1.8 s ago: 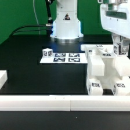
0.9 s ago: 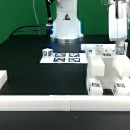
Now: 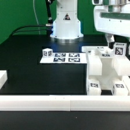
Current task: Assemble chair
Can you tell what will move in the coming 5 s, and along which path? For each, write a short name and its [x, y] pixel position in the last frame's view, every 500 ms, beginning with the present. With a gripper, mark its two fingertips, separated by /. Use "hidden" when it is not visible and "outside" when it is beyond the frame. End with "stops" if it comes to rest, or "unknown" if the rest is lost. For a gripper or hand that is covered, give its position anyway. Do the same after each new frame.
white toy chair: [106, 69] [107, 69] [107, 69] [107, 69] [107, 69] [107, 69] [106, 69] [105, 69] [103, 68] stops
gripper: [114, 49]/[129, 53] [109, 50]/outside [110, 50]/[128, 52] [115, 51]/[124, 52] [116, 50]/[123, 52] [118, 51]/[122, 53] [119, 51]/[120, 53] [120, 50]/[119, 53] [116, 48]/[115, 54] [109, 44]/[110, 49] [99, 42]/[105, 47]

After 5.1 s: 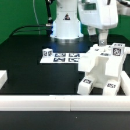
gripper: [94, 41]/[101, 45] [87, 42]/[103, 44] [66, 43]/[85, 44] [56, 45]/[74, 46] [49, 44]/[65, 44] [45, 44]/[60, 45] [45, 45]/[58, 47] [40, 47]/[52, 49] [40, 48]/[51, 49] [41, 49]/[51, 52] [42, 51]/[51, 54]

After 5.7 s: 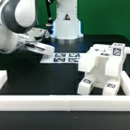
white tagged cube nut: [47, 53] [46, 47] [44, 46] [45, 43] [40, 49] [36, 54] [35, 57] [33, 59] [30, 60] [29, 62] [28, 62]
gripper: [44, 50]/[48, 51] [41, 45]/[46, 46] [40, 46]/[45, 46] [40, 42]/[46, 41] [33, 49]/[39, 48] [31, 51]/[38, 49] [29, 55]/[36, 54] [28, 57]/[36, 56] [25, 57]/[33, 56] [25, 59]/[32, 58] [21, 59]/[33, 58]

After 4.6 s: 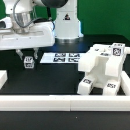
gripper: [24, 59]/[32, 58] [19, 59]/[35, 58] [15, 59]/[33, 58] [19, 59]/[37, 58] [20, 59]/[38, 59] [17, 57]/[36, 56] [18, 58]/[36, 57] [15, 59]/[34, 58] [16, 60]/[34, 60] [18, 62]/[35, 62] [22, 62]/[30, 62]

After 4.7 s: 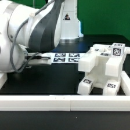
white tagged cube nut: [27, 63] [30, 59] [34, 49] [38, 48] [45, 45] [58, 37] [72, 28] [77, 30] [89, 41] [92, 42] [92, 44]
gripper: [19, 63]/[33, 62] [23, 62]/[30, 62] [29, 49]/[37, 49] [26, 52]/[34, 52] [44, 41]/[54, 41] [44, 40]/[53, 40] [67, 28]/[77, 27] [70, 29]/[80, 29] [85, 41]/[95, 41] [87, 42]/[97, 42] [87, 44]/[97, 44]

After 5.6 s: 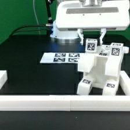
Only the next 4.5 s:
gripper: [86, 45]/[96, 45] [80, 45]/[102, 46] [81, 45]/[104, 43] [82, 47]/[105, 45] [88, 46]/[98, 46] [89, 46]/[98, 47] [91, 46]/[97, 47] [90, 46]/[99, 48] [79, 48]/[101, 48] [83, 49]/[101, 48]

